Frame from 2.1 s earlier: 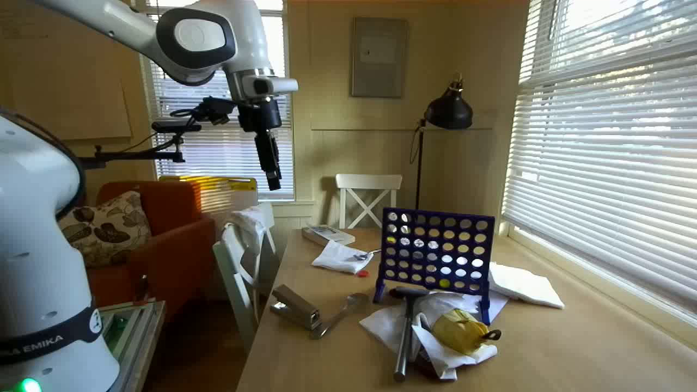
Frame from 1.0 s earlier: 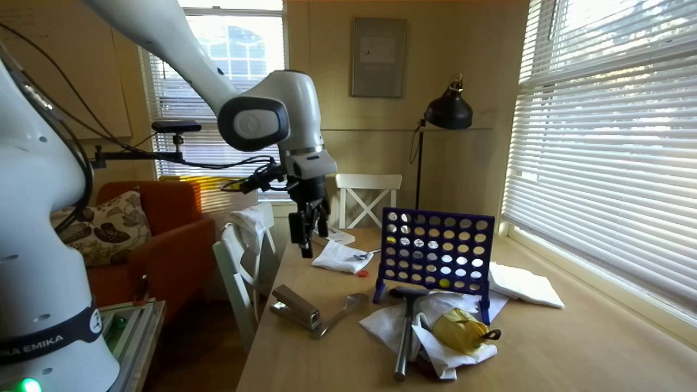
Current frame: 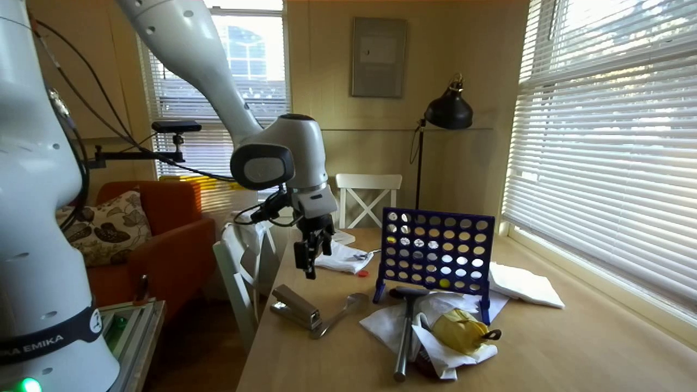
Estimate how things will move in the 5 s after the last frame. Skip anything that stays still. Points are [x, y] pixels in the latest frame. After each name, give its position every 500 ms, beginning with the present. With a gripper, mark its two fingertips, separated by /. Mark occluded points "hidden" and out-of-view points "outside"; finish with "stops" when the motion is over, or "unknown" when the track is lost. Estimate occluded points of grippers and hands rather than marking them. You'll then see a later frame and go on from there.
grey metal stapler: [296, 307] [296, 307] [296, 307] [298, 305] [300, 302] [302, 291] [308, 272] [318, 257] [337, 253] [372, 240] [391, 225]
blue Connect Four grid: [436, 255] [436, 255] [436, 255] [436, 255] [436, 255] [436, 255] [436, 255] [436, 255] [439, 255] [449, 256] [458, 257]
gripper: [313, 277]/[327, 256] [295, 295]/[315, 275] [277, 307]/[305, 291] [293, 311]/[315, 296] [298, 310]/[308, 303] [301, 304]/[307, 299] [312, 269]/[312, 266] [322, 262]/[321, 259] [333, 260]/[331, 258] [385, 235]/[378, 236] [406, 213]/[396, 215]

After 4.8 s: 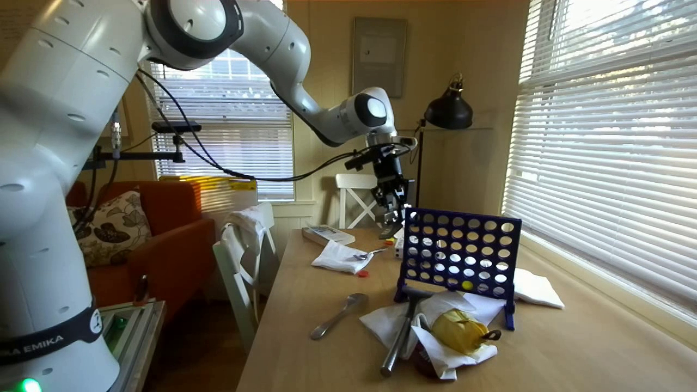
grey metal stapler: [392, 226] [389, 223] [386, 229] [385, 248] [382, 258] [380, 264] [377, 270] stops
gripper: [404, 218]/[395, 220] [397, 213]/[387, 214] [394, 219]/[384, 220] [389, 245]/[379, 247] [384, 256]/[374, 257] [386, 251]/[366, 250] [393, 237]/[367, 236] [390, 227]/[366, 228] [391, 227]/[368, 227] [398, 228]/[376, 226] [411, 222]/[391, 220]

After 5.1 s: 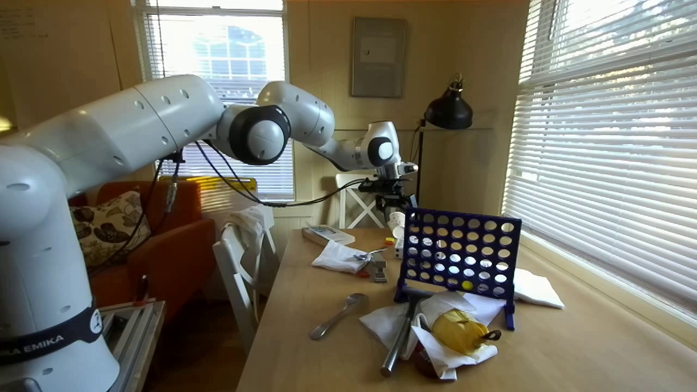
gripper: [410, 224]/[389, 222] [416, 230]/[392, 230] [430, 247]/[403, 246] [431, 249]/[404, 248] [434, 253]/[408, 253] [433, 259]/[407, 259] [434, 259]/[408, 255] [431, 266]/[405, 261] stops

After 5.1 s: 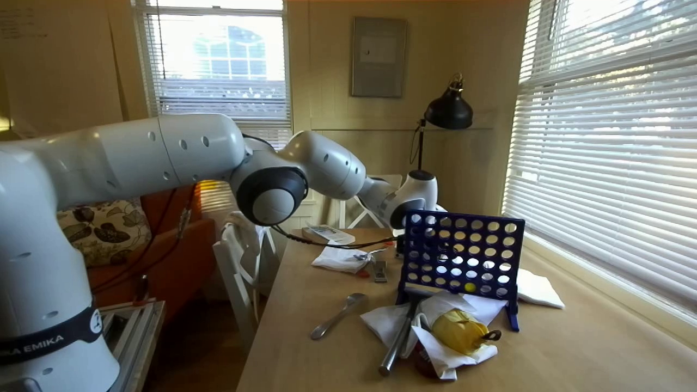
red game disc: hidden hidden hidden hidden hidden [414, 193] [410, 185] [419, 191] [428, 189] [442, 180] [453, 185]
gripper: [429, 265]/[408, 262] [423, 262]/[414, 261] [423, 256]/[414, 254] [431, 228]/[422, 229] [436, 211]/[429, 214] [419, 186]/[414, 192] [409, 175]/[410, 184] [412, 174]/[419, 184] [418, 183]/[424, 192] [431, 166]/[441, 174] [447, 175]/[455, 181]

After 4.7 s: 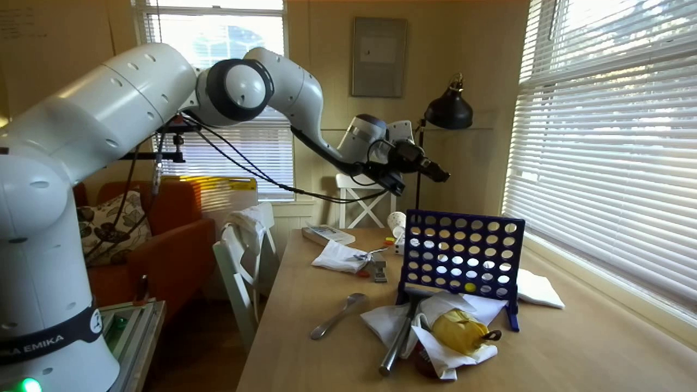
red game disc: [449, 179] [456, 190] [449, 190] [441, 188] [432, 187] [438, 194] [433, 195] [427, 196] [425, 197] [433, 201] [436, 203]
gripper: [437, 168]/[446, 175] [450, 180]/[457, 186] [432, 175]/[443, 182] [431, 174]/[441, 181] [419, 175]/[431, 182] [426, 184]/[436, 190] [430, 186]/[440, 192] [419, 185]/[430, 192] [404, 185]/[416, 191] [426, 192]/[436, 197] [424, 193]/[434, 199]

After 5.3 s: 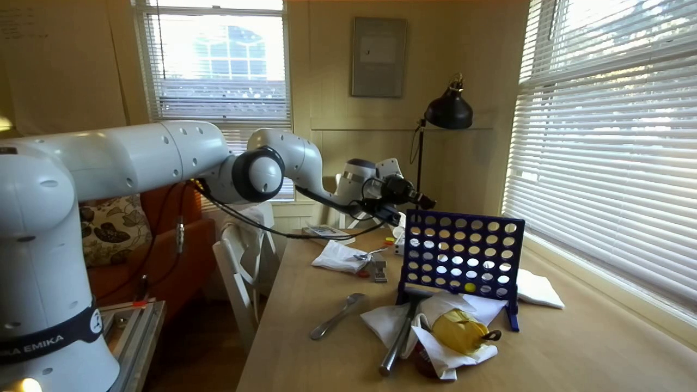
red game disc: [433, 206] [420, 200] [418, 197] [437, 201] [447, 204] [447, 206] [446, 207] [441, 209] [436, 212] hidden hidden
gripper: [422, 196]/[432, 202] [408, 190]/[419, 195] [404, 187]/[415, 192] [426, 192]/[436, 196] [438, 196]/[447, 200] [436, 197]/[446, 201] [434, 197]/[445, 201] [440, 199]/[448, 203] [435, 209]/[442, 213] [428, 216]/[436, 220] [416, 220]/[424, 226]

